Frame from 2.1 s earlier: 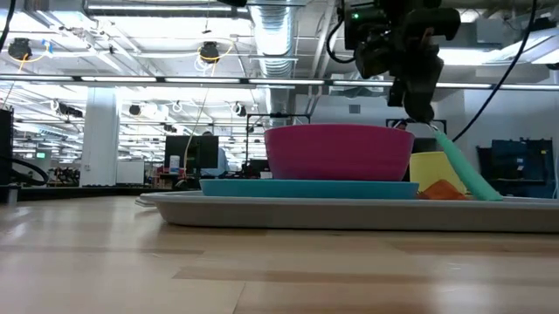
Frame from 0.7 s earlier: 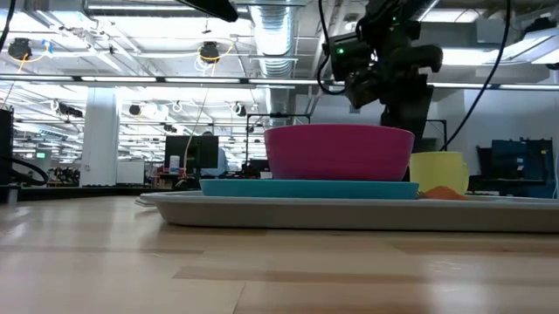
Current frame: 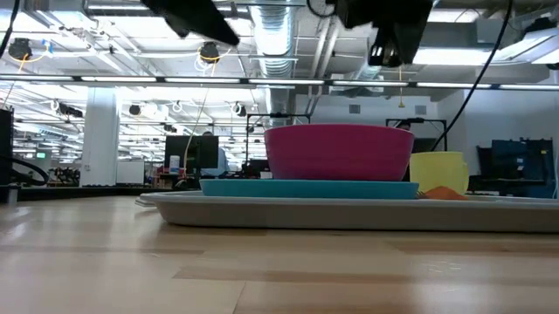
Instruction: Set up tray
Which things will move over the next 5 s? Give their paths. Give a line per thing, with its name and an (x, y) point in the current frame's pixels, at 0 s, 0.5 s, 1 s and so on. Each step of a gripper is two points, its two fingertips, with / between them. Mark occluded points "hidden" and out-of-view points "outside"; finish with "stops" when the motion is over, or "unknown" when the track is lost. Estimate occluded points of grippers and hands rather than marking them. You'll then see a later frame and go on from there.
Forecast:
pink bowl: (339, 154) (339, 154) (321, 155) (273, 158) (252, 160) (254, 160) (266, 159) (278, 159) (286, 159) (292, 158) (298, 158)
robot's left gripper: (239, 42)/(239, 42) (372, 82)/(372, 82) (422, 140)/(422, 140) (380, 154)/(380, 154) (300, 83)/(300, 83) (179, 78)/(179, 78) (177, 171)/(177, 171) (226, 159)/(226, 159) (231, 162)/(231, 162) (182, 152)/(183, 152) (170, 188)/(172, 193)
robot's right gripper: (409, 64)/(408, 64) (409, 44)/(409, 44) (412, 14)/(412, 14) outside outside outside outside (409, 0)/(409, 0) stops

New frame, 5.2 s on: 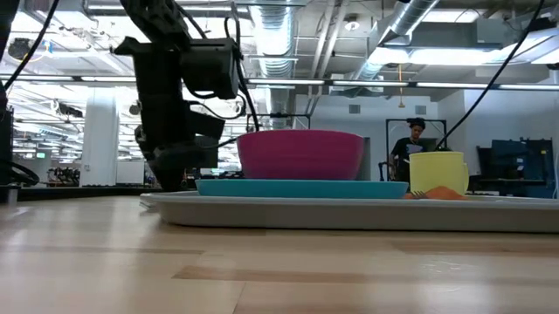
white and green knife: (176, 201) (138, 201) (122, 200) (118, 200) (114, 201) (131, 199) (130, 201) (130, 201) (122, 192) (105, 169) (149, 128)
robot's left gripper: (170, 196)/(174, 202) (154, 196)/(156, 203) (135, 182)/(137, 188) (127, 204)/(130, 210) (134, 204)/(135, 205) (164, 109)/(164, 109) (134, 149)/(135, 149) (132, 206)/(133, 211) (123, 210)/(124, 214) (110, 181)/(110, 182) (153, 132)/(154, 132)

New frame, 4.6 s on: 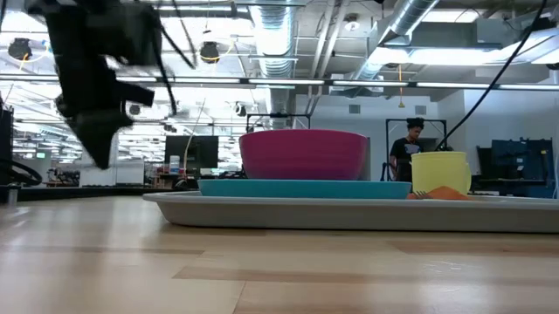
white and green knife: (101, 165) (165, 114) (214, 65) (217, 52) (211, 45) (212, 44) (212, 48) (209, 51) (204, 51) (206, 54) (210, 58)
robot's left gripper: (104, 169)/(104, 170) (170, 117)/(171, 117) (209, 73)/(210, 72) (208, 67)/(210, 67) (201, 62)/(203, 62) (205, 60)/(207, 60) (207, 63)/(208, 63) (203, 63)/(205, 63) (199, 64)/(201, 64) (197, 65)/(203, 66) (191, 60)/(199, 63)
robot's right gripper: outside (323, 1)/(323, 4) (267, 15)/(268, 19) (238, 45)/(242, 51) (229, 19)/(236, 32) outside/(238, 11) outside/(244, 11) (215, 12)/(220, 19) (218, 14)/(219, 14) (219, 15)/(219, 15) (222, 19)/(222, 19)

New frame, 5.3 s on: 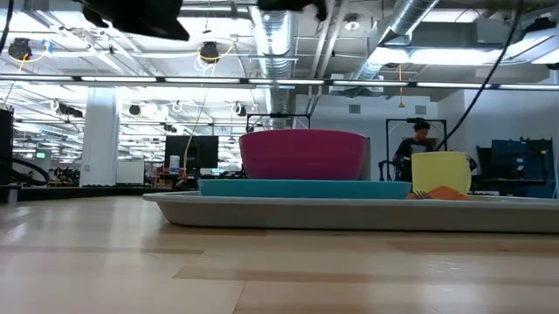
white and green knife: hidden hidden (498, 110) (517, 154) (518, 162) (512, 173) (496, 191) (489, 198) (491, 199) hidden hidden
robot's right gripper: (255, 7)/(255, 7) (379, 8)/(379, 8) (445, 88)/(445, 89) (479, 151)/(479, 151) (478, 158)/(478, 158) (477, 173)/(477, 173) (469, 184)/(473, 187) (462, 182)/(471, 190) (470, 202)/(480, 209) (456, 184)/(464, 192) (468, 210)/(477, 215)

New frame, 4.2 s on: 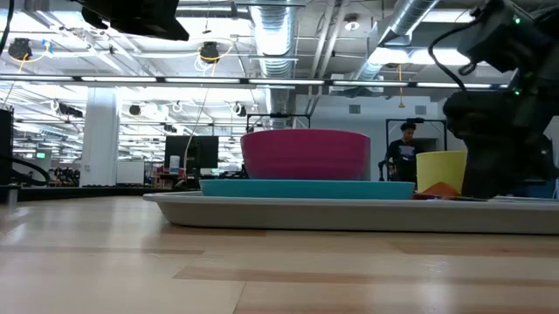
robot's left gripper: (179, 36)/(187, 37) (179, 37)/(188, 38) (179, 37)/(188, 38) (180, 38)/(189, 39) (168, 15)/(176, 17) (124, 4)/(129, 1) (124, 30)/(124, 22) (130, 20)/(127, 9) (139, 37)/(136, 26) (148, 47)/(147, 38) (152, 79)/(153, 74)
robot's right gripper: (465, 197)/(475, 204) (464, 200)/(473, 206) (472, 206)/(478, 209) (482, 205)/(484, 206) (437, 81)/(437, 81) (461, 38)/(461, 38) outside outside outside outside (449, 48)/(449, 48)

